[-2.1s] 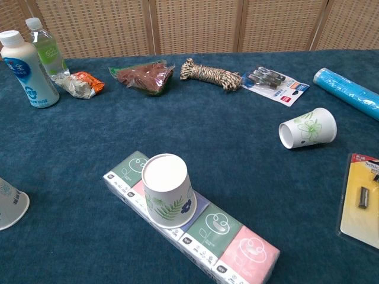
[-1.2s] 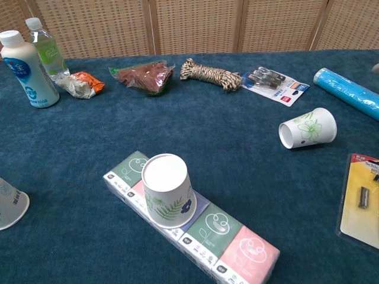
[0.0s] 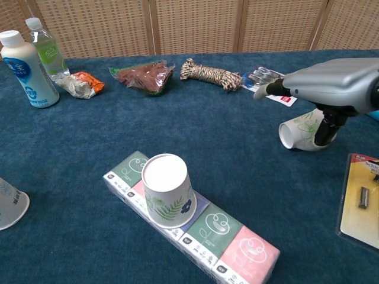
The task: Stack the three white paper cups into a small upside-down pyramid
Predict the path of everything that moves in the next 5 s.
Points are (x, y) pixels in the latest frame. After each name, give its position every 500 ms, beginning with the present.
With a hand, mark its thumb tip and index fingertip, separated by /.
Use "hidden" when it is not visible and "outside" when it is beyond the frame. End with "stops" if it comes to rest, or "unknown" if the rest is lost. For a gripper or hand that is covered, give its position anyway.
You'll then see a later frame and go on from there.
white floral paper cup: (309, 128) (309, 128) (309, 128) (309, 128) (310, 134) (297, 132) (266, 135) (250, 131) (252, 134) (262, 138) (262, 138)
right robot hand: (296, 144)/(255, 97) (295, 138)/(261, 98) (303, 142)/(272, 106) (312, 148)/(282, 115) (306, 144)/(288, 124) (294, 142)/(278, 120) (264, 140)/(251, 115) (250, 135)/(239, 106) (259, 136)/(244, 106) (290, 135)/(264, 101) (309, 132)/(278, 95)

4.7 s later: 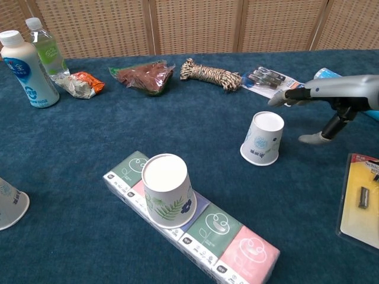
white floral paper cup: (262, 138) (262, 138) (262, 138) (262, 138) (261, 137) (250, 131) (226, 117) (209, 109) (207, 115) (197, 119) (189, 119)
right robot hand: (299, 139)/(269, 104) (316, 127)/(284, 89) (286, 134)/(254, 96) (268, 139)/(238, 103) (267, 138)/(243, 114) (258, 131)/(237, 117) (231, 117)/(213, 102) (212, 109)/(196, 93) (209, 116)/(193, 97) (198, 120)/(183, 101) (189, 120)/(173, 101)

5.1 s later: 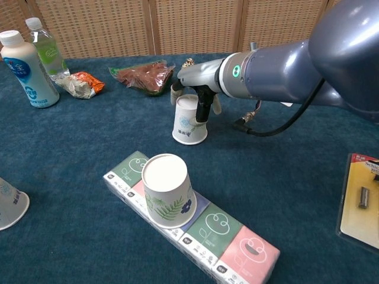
white floral paper cup: (169, 191) (169, 191) (169, 191) (169, 191) (169, 191) (169, 191) (169, 191) (166, 187) (141, 161) (89, 123) (74, 119)
right robot hand: (189, 121)/(173, 104) (207, 118)/(183, 90) (264, 93)/(240, 63) (306, 72)/(280, 35) (344, 61)/(316, 18) (367, 62)/(339, 18) (375, 67)/(346, 23) (375, 73)/(346, 30) (372, 77)/(343, 35) (362, 82)/(334, 40) (352, 88)/(324, 47)
left robot hand: outside outside outside (43, 172)/(106, 105) (89, 185)/(154, 122) (144, 198)/(205, 141) (163, 206)/(211, 165) (171, 204)/(194, 183) (152, 173)/(163, 161) (100, 126)/(109, 117) (84, 120)/(92, 112)

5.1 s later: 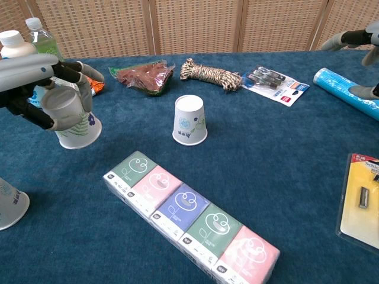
white floral paper cup: (71, 118) (104, 118) (126, 120) (143, 120) (152, 121) (159, 114) (160, 113) (163, 113) stops
right robot hand: (349, 89)/(322, 49) (351, 91)/(323, 50) (355, 89)/(328, 48) (360, 89)/(333, 47) (364, 88)/(338, 46) (367, 88)/(341, 46) (368, 89)/(342, 47) (370, 91)/(343, 49) (366, 91)/(340, 48) (359, 94)/(333, 53) (355, 98)/(331, 58)
left robot hand: (81, 118)/(88, 111) (114, 120)/(120, 113) (137, 120)/(142, 114) (154, 120)/(157, 114) (161, 122)/(165, 115) (161, 123)/(173, 104) (160, 123)/(173, 98) (159, 121)/(173, 83) (137, 106)/(157, 60) (67, 123)/(111, 70) (0, 179)/(51, 117)

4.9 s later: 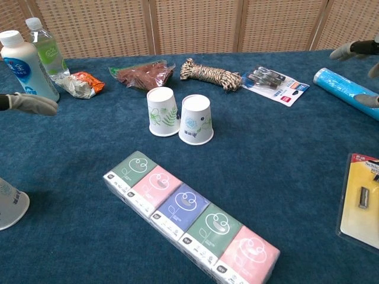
white floral paper cup: (5, 202) (5, 202) (5, 202) (5, 202) (5, 202) (5, 200) (9, 167) (54, 108) (112, 79) (147, 71) (161, 75)
right robot hand: (355, 98)/(330, 57) (358, 100)/(333, 59) (359, 99)/(336, 59) (361, 101)/(338, 60) (368, 101)/(344, 59) (372, 103)/(349, 62) (370, 106)/(348, 65) (373, 106)/(349, 63) (378, 108)/(358, 65) (378, 108)/(373, 63) outside
left robot hand: (0, 173)/(56, 112) (0, 204)/(31, 140) (0, 213)/(19, 150) (0, 216)/(18, 160) (0, 213)/(14, 177) (0, 211)/(8, 184) (0, 175)/(13, 152) (43, 108)/(65, 92) (105, 75)/(125, 63) (144, 67)/(159, 56) (159, 71)/(172, 60)

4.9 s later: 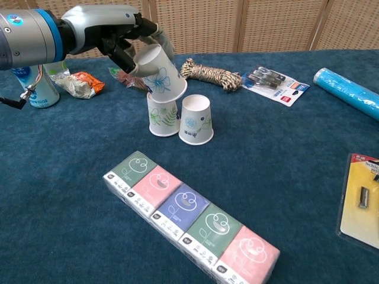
white floral paper cup: (160, 74) (163, 77) (166, 78) stops
left robot hand: (158, 70)/(172, 59) (162, 73)/(176, 63) (165, 73)/(180, 62) (166, 70)/(184, 49) (168, 69)/(189, 41) (169, 73)/(190, 44) (168, 73)/(188, 38) (174, 75)/(192, 38) (183, 78)/(199, 40) (187, 78)/(204, 40) (176, 80)/(198, 49)

